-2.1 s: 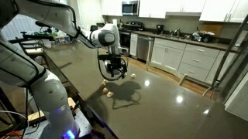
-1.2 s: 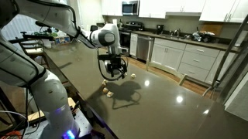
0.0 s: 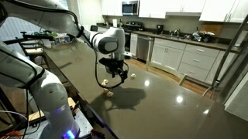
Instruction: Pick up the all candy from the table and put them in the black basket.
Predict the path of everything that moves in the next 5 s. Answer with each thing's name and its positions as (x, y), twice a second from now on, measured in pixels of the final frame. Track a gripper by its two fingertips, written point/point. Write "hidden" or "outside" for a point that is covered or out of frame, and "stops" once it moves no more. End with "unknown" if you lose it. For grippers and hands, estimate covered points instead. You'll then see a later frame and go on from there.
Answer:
gold wrapped candy: (110, 94) (110, 94) (110, 94) (110, 94) (110, 94) (110, 94) (110, 94) (110, 94) (110, 94) (110, 94) (112, 87)
gripper: (122, 83)/(114, 78) (119, 84)/(110, 79) (116, 88)/(108, 83) (112, 93)/(104, 87) (112, 94)/(104, 89) (114, 95)/(106, 90) (114, 94)/(108, 91) (114, 95)/(108, 92) (113, 95)/(109, 93) (112, 95)/(110, 93) (114, 89)/(112, 88)

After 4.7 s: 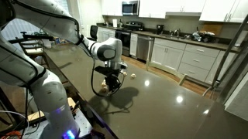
gold wrapped candy: (110, 93) (114, 81) (115, 70) (114, 65) (113, 63) (112, 62) (111, 66) (111, 69) stops
gripper: (113, 93)/(111, 92) (116, 83)/(114, 82) (118, 72)/(116, 71) (117, 65)/(114, 65) (114, 63)/(112, 62) (113, 61)/(111, 61) (115, 60)/(109, 60) (119, 61)/(110, 60) (125, 64)/(115, 63) (126, 70)/(117, 68) (129, 70)/(120, 69)

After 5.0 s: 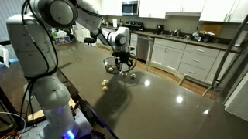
gripper: (129, 70)/(120, 69) (133, 70)/(124, 69) (134, 73)/(126, 71) (135, 74)/(127, 72) (137, 75)/(130, 73) (135, 76)/(132, 75) (134, 74)/(133, 73) (133, 69)/(132, 69) (134, 71)/(129, 70) (135, 75)/(126, 72) (134, 78)/(126, 75)

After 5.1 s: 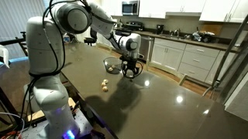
gold wrapped candy: (131, 77) (131, 77) (131, 77) (131, 77) (131, 76) (130, 73) (127, 66) (122, 59) (118, 58) (114, 58) (113, 68)
gripper: (133, 78)/(126, 76) (134, 78)/(126, 75) (135, 78)/(126, 75) (133, 79)/(128, 77) (132, 78)/(129, 77) (132, 75)/(129, 74) (128, 67)/(126, 66) (123, 60)/(120, 60) (118, 58)/(115, 58) (115, 58)/(112, 58) (115, 58)/(110, 57)

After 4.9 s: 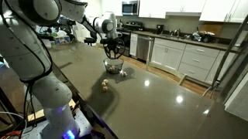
gripper: (115, 58)/(111, 58) (117, 58)/(109, 57) (123, 60)/(113, 59) (126, 64)/(116, 63) (124, 72)/(114, 69) (120, 78)/(111, 75) (117, 82)/(107, 78) (114, 83)/(105, 78) (113, 85)/(104, 80) (111, 87)/(103, 82) (110, 89)/(102, 84)

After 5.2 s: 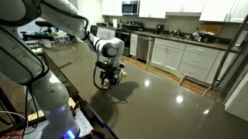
copper-gold wrapped candy: (105, 89) (105, 89) (105, 88) (108, 82) (111, 75) (111, 70) (112, 66) (113, 62) (113, 60) (114, 64) (114, 68)
gripper: (110, 89)/(103, 85) (108, 89)/(105, 88) (107, 89)/(105, 88) (110, 84)/(108, 83) (113, 76)/(111, 76) (112, 71)/(111, 71) (114, 68)/(112, 68) (114, 64)/(113, 64) (115, 61)/(114, 61) (114, 60)/(112, 60) (115, 60)/(110, 60)

